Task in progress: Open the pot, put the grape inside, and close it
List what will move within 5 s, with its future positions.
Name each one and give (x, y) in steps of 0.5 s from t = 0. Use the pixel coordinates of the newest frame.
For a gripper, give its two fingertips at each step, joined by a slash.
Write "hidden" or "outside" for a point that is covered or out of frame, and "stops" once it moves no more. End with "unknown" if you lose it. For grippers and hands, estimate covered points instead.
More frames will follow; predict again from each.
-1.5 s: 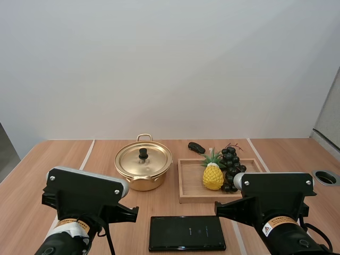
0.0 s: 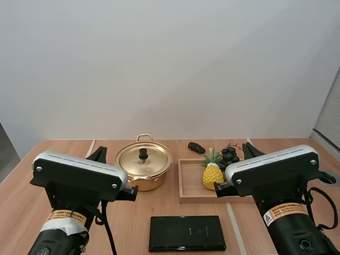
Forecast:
robot's left gripper: (103, 152)/(103, 152) (62, 73)/(62, 73) outside outside (107, 41)/(107, 41) (115, 74)/(115, 74) (118, 92)/(118, 92) (105, 91)/(131, 94) stops
robot's right gripper: (248, 147)/(248, 147) (280, 66)/(280, 66) outside (275, 6)/(275, 6) (260, 52)/(260, 52) (254, 92)/(254, 92) (253, 100)/(253, 100) (256, 97)/(270, 99) (260, 95)/(284, 96) (265, 92)/(289, 89) (256, 96)/(282, 92)

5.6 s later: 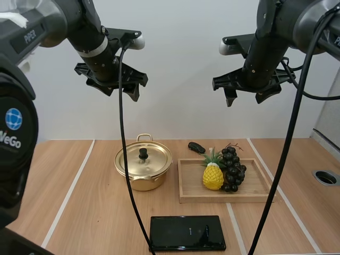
gold pot lid with black knob: (143, 159) (143, 159) (143, 159) (143, 159) (143, 159) (143, 159) (143, 159) (142, 156) (134, 132) (126, 80) hidden
robot's left gripper: (112, 92)/(137, 97) (124, 109)/(146, 113) (127, 137)/(148, 142) (132, 139)/(152, 144) (136, 145)/(155, 149) (135, 145)/(154, 149) (137, 150)/(155, 154) (142, 152)/(149, 153) (134, 132)/(142, 134) (115, 48)/(125, 50) outside

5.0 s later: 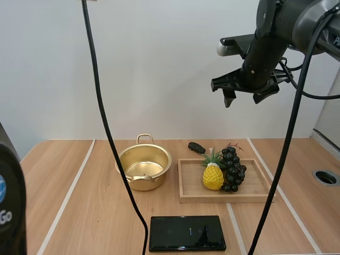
bunch of dark grapes: (232, 168) (232, 168) (232, 168) (232, 168) (232, 168) (231, 165) (235, 142) (244, 94) (221, 79) (176, 90) (148, 111)
yellow toy pineapple: (213, 172) (213, 172) (213, 172) (213, 172) (213, 172) (206, 171) stops
robot's right gripper: (227, 103)/(255, 100) (222, 137)/(248, 134) (219, 146)/(244, 144) (228, 157)/(252, 157) (225, 164)/(249, 165) (229, 170)/(243, 170) (234, 152)/(247, 152) (245, 96)/(260, 96) (232, 61)/(247, 58) (171, 85)/(181, 79) (142, 118)/(151, 111)

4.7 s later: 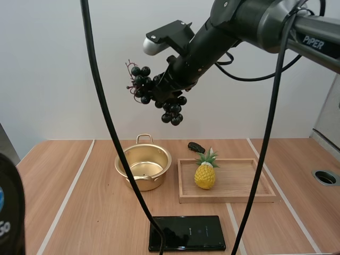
bunch of dark grapes: (158, 95) (140, 122) (136, 144) (141, 157) (144, 163) stops
robot's right gripper: (157, 99)/(166, 92) (141, 127)/(149, 119) (140, 148)/(148, 140) (146, 159)/(152, 152) (149, 170)/(155, 163) (149, 172)/(155, 165) (146, 169)/(161, 156) (144, 155)/(160, 141) (142, 97)/(164, 85) (199, 19)/(228, 11) outside

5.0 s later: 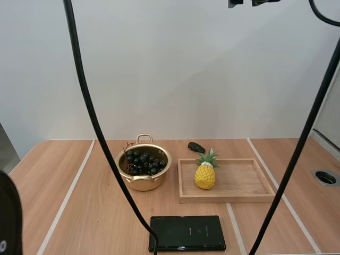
gold pot lid with black knob: hidden hidden hidden hidden (123, 119) (135, 127) (144, 135) (142, 146) (142, 154) (142, 158) (143, 159)
robot's left gripper: outside outside (96, 6)/(110, 7) (108, 76)/(119, 77) (120, 112)/(130, 114) (128, 119)/(136, 120) (142, 124)/(150, 127) (141, 138)/(149, 141) (142, 143)/(149, 147) (144, 149)/(151, 152) (144, 150)/(151, 153)

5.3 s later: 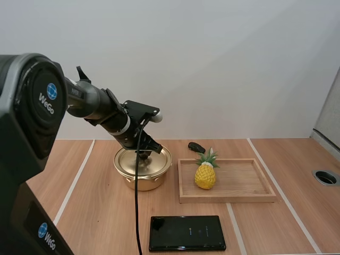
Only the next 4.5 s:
robot's left gripper: (144, 150)/(151, 153) (144, 151)/(151, 154) (139, 152)/(156, 157) (138, 142)/(158, 147) (131, 69)/(141, 73) outside outside (109, 47)/(109, 47) (110, 55)/(110, 55) (94, 59)/(94, 59)
robot's right gripper: outside outside outside outside outside outside outside (263, 24)/(263, 24) (264, 57)/(264, 57) (261, 64)/(262, 64)

